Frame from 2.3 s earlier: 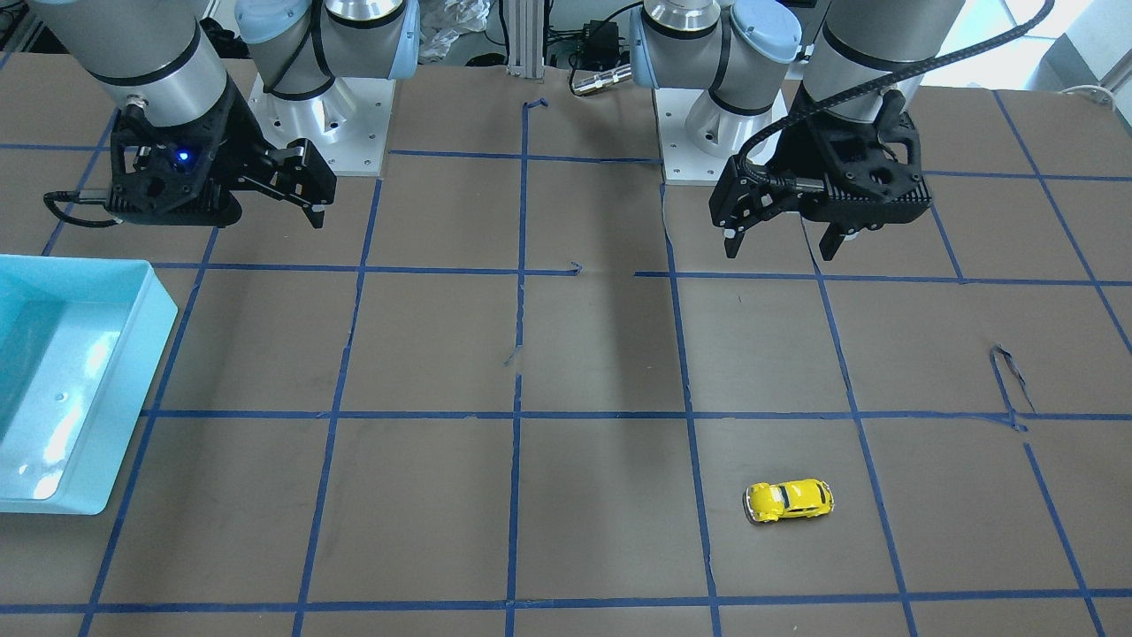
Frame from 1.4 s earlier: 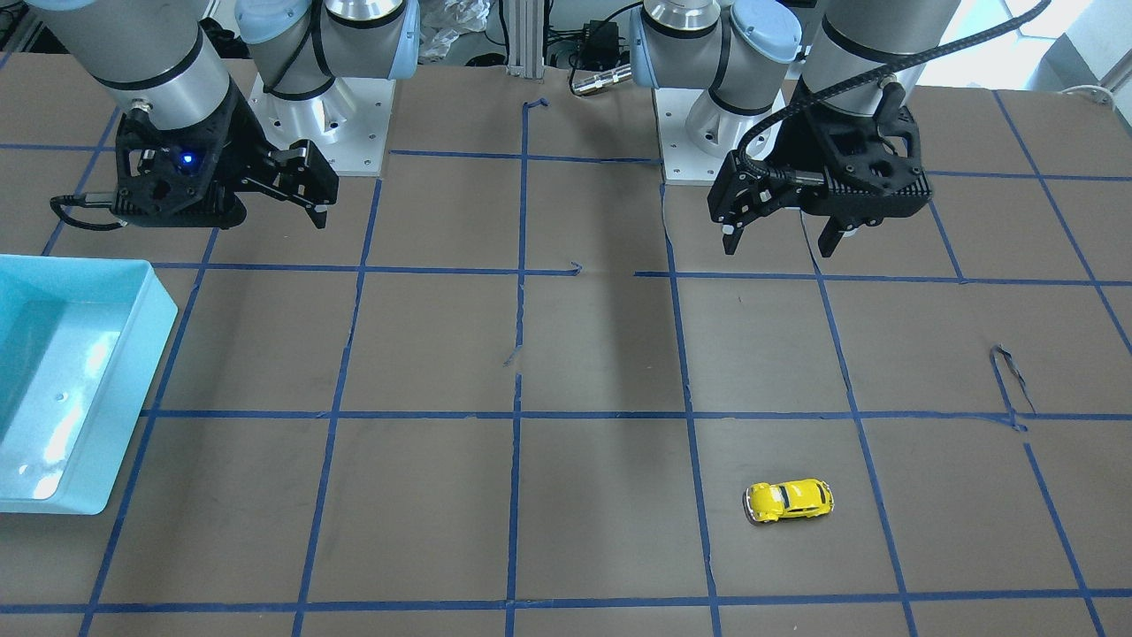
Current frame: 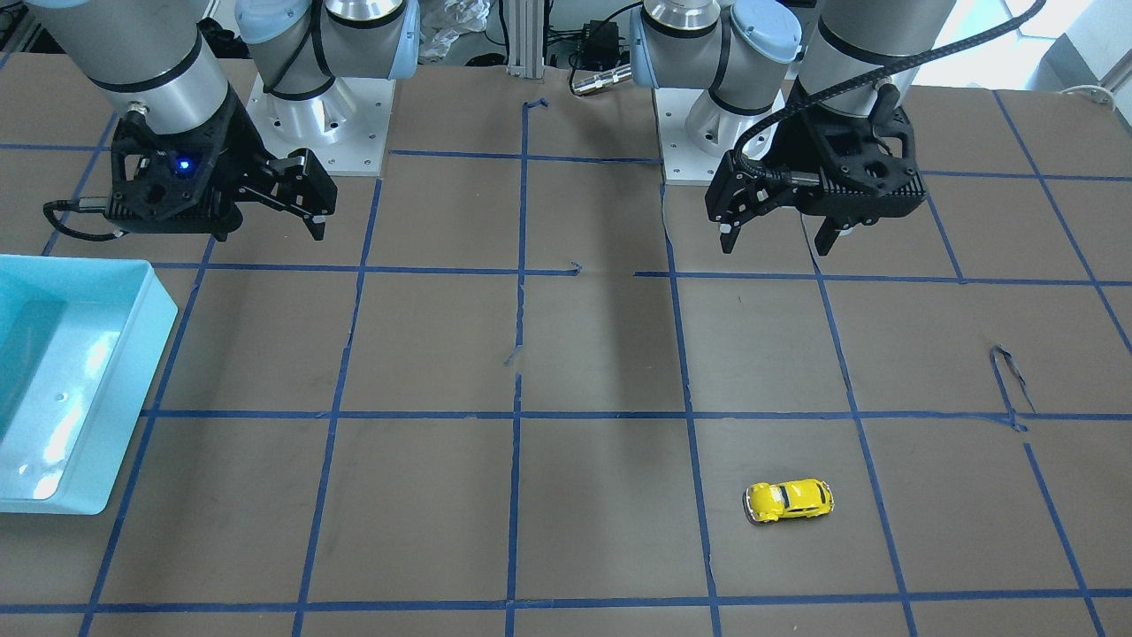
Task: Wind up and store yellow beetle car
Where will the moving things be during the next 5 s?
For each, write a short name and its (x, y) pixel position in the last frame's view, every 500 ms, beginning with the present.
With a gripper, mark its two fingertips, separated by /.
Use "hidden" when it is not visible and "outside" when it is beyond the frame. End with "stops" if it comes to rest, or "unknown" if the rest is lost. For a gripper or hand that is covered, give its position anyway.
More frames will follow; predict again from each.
robot's left gripper: (814, 249)/(728, 247) (814, 248)/(728, 247) (814, 248)/(728, 247) (814, 248)/(728, 246) (814, 248)/(728, 246) (815, 247)/(729, 245) (812, 256)/(726, 253) (792, 290)/(709, 276) (792, 358)/(721, 315) (845, 426)/(792, 365) (832, 476)/(800, 410)

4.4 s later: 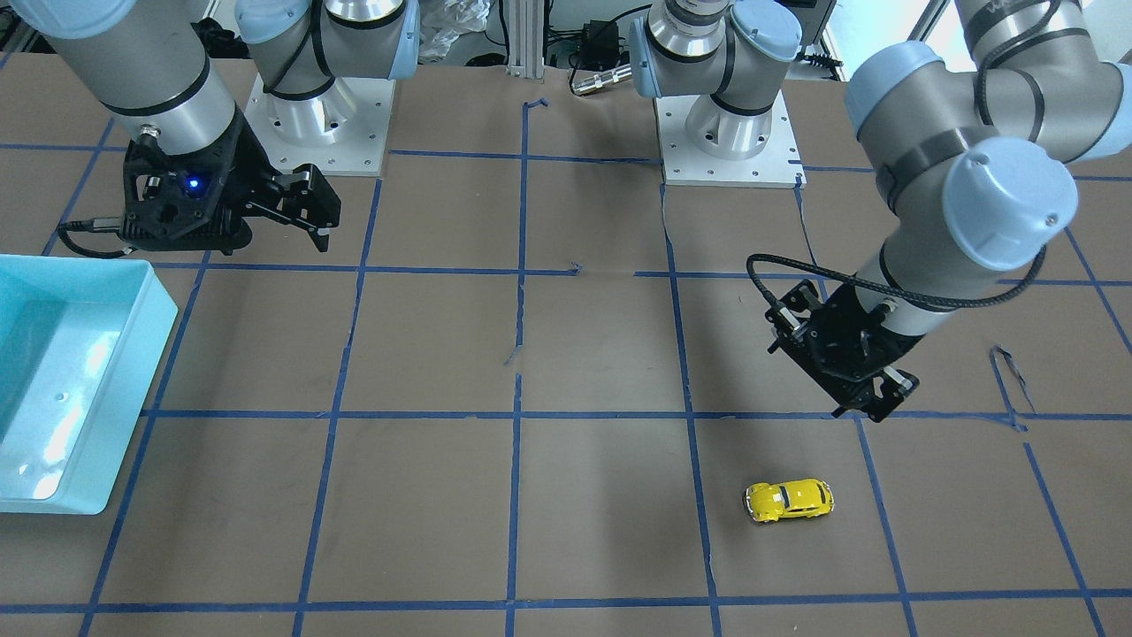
robot's left gripper: (832, 406)/(773, 349) (840, 466)/(802, 400) (818, 497)/(796, 431) (815, 523)/(797, 457) (810, 529)/(792, 466) (799, 516)/(790, 484) (798, 515)/(791, 485) (798, 514)/(792, 484) (799, 514)/(793, 484) stops

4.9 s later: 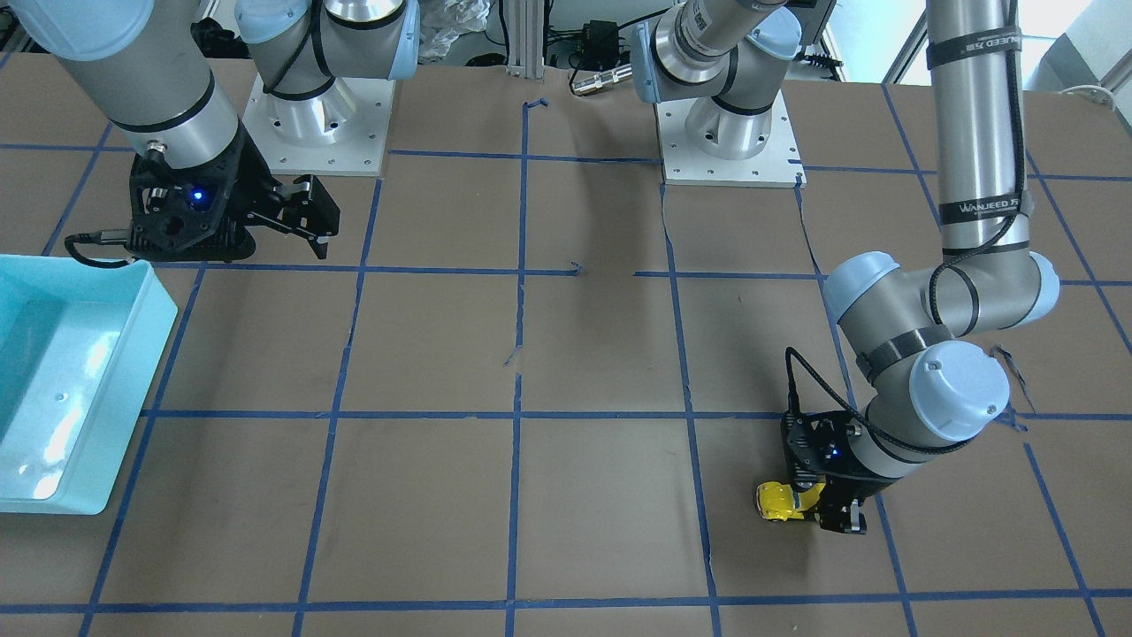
yellow beetle toy car: (800, 499) (809, 499) (819, 499) (827, 498) (835, 496) (843, 494) (798, 492) (712, 488) (626, 484) (554, 481) (499, 480)
robot's left gripper: (806, 516)/(801, 486) (810, 517)/(804, 486) (825, 515)/(820, 485) (832, 514)/(826, 484) (840, 512)/(835, 482) (852, 511)/(846, 481) (853, 515)/(845, 475) (863, 528)/(849, 463) stops

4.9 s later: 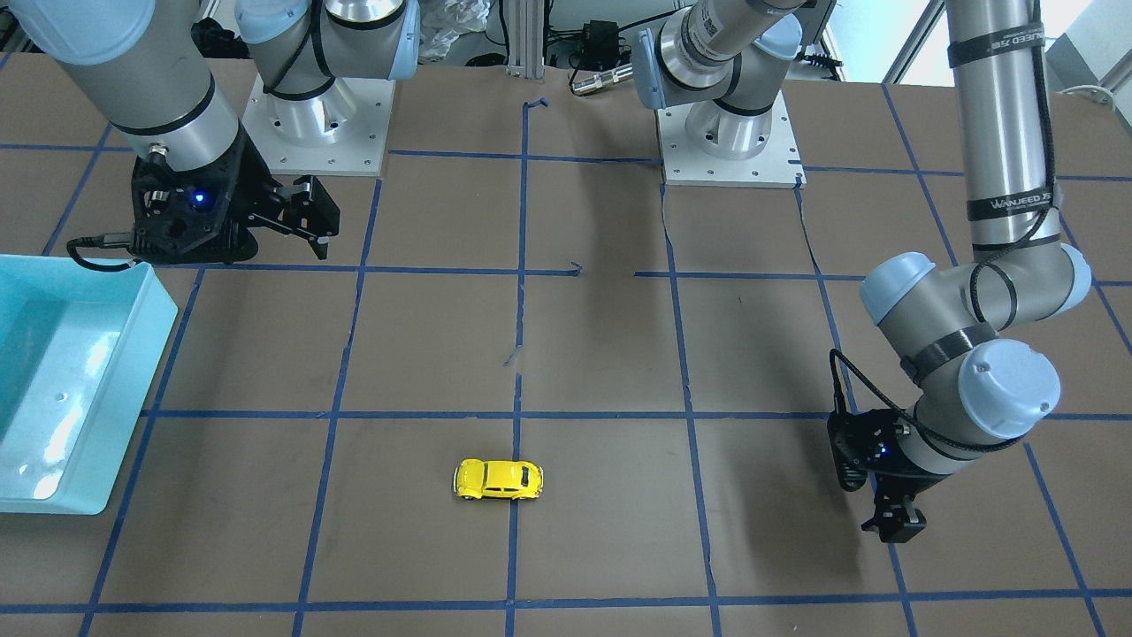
yellow beetle toy car: (499, 480) (499, 480) (499, 480) (499, 480) (499, 480) (499, 480) (499, 480) (498, 479) (497, 476) (468, 468) (375, 447)
robot's left gripper: (866, 525)/(850, 460) (863, 517)/(833, 452) (812, 459)/(754, 402) (783, 334)/(704, 297) (782, 247)/(696, 225) (780, 228)/(693, 208) (788, 219)/(699, 207) stops
robot's right gripper: (321, 252)/(236, 257) (299, 255)/(213, 263) (322, 285)/(239, 315) (411, 319)/(351, 373) (433, 374)/(391, 437) (465, 413)/(440, 478) (493, 427)/(478, 490) (495, 436)/(485, 498) (495, 447)/(487, 495) (483, 451)/(477, 484) (375, 425)/(359, 461)

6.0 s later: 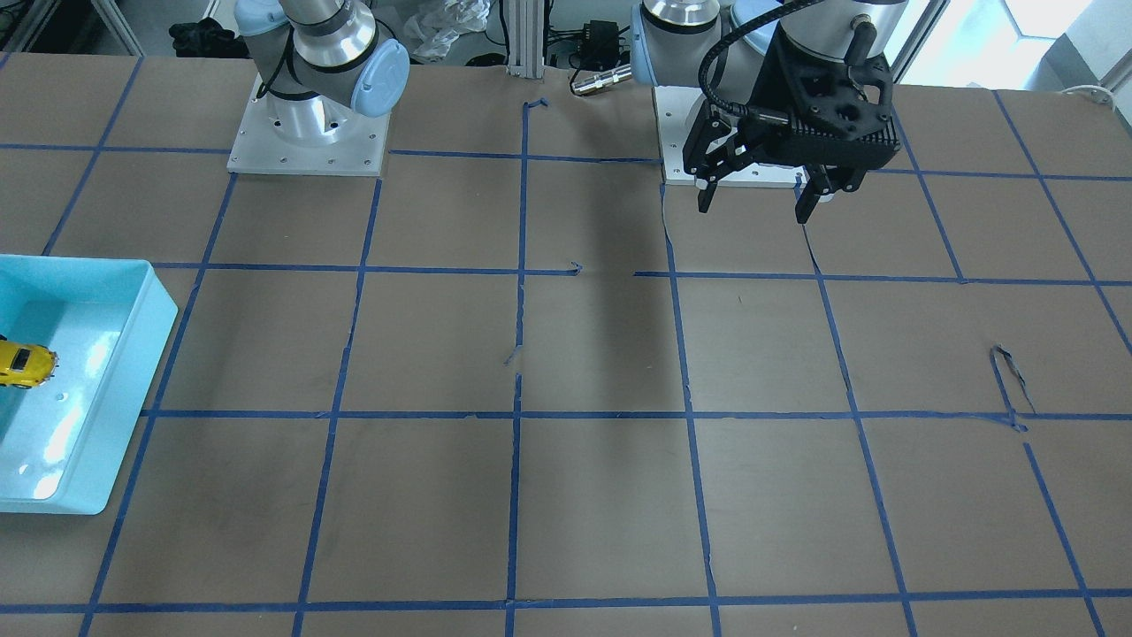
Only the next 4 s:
yellow beetle toy car: (14, 363) (39, 360) (59, 366) (67, 372) stops
robot's right gripper: (0, 347)/outside (30, 344)/(16, 376) (51, 354)/(39, 386) (34, 338)/(0, 399) (18, 272)/outside (104, 241)/(17, 256) (199, 246)/(111, 247) (277, 240)/(191, 232) (297, 227)/(208, 218)

